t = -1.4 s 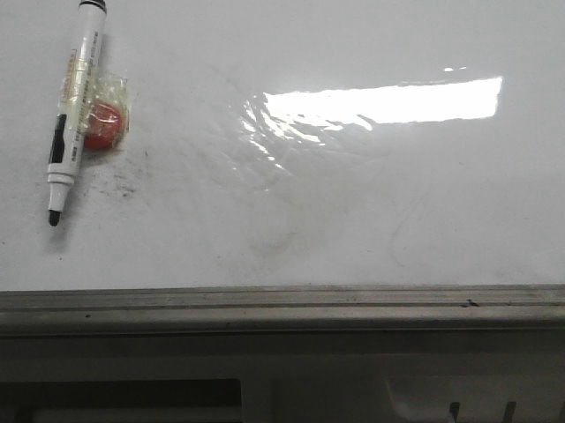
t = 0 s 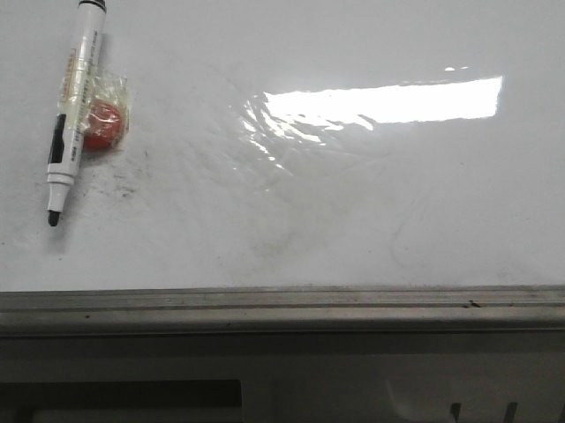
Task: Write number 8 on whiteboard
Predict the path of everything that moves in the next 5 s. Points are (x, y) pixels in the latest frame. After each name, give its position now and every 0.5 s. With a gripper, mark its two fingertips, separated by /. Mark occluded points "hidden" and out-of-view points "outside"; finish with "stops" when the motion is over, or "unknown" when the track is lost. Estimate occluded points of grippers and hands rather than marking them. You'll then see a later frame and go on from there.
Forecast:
white marker with red magnet: (79, 111) (79, 111) (79, 111) (79, 111) (86, 110) (139, 94) (212, 64) (227, 55) hidden hidden hidden
left gripper: outside outside outside (45, 118)/(27, 118) (85, 164)/(63, 155) (122, 168)/(99, 151) (180, 156)/(158, 126) (188, 154)/(166, 121) (145, 125)/(126, 96) (70, 73)/(56, 52) (11, 29)/(0, 16)

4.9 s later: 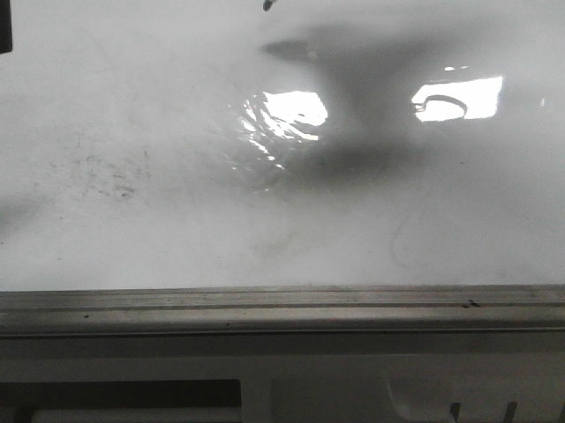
white marker with red magnet: hidden (344, 0) (318, 25) (321, 7) (279, 3) (252, 56) (236, 74) (204, 77) (150, 105) (136, 114) (141, 113)
left gripper: (11, 31)/(0, 18) (11, 22)/(0, 9) (11, 19)/(0, 7) (11, 23)/(0, 10) (121, 102)/(94, 79) (206, 151)/(177, 128) (228, 153)/(200, 134) (207, 145)/(178, 136) (163, 150)/(134, 155) (155, 138)/(115, 159) outside
right gripper: outside outside (300, 0)/(349, 0) outside outside (198, 42)/(278, 22) (162, 40)/(276, 35) (133, 46)/(276, 56) (151, 69)/(282, 76) (190, 57)/(284, 65) outside

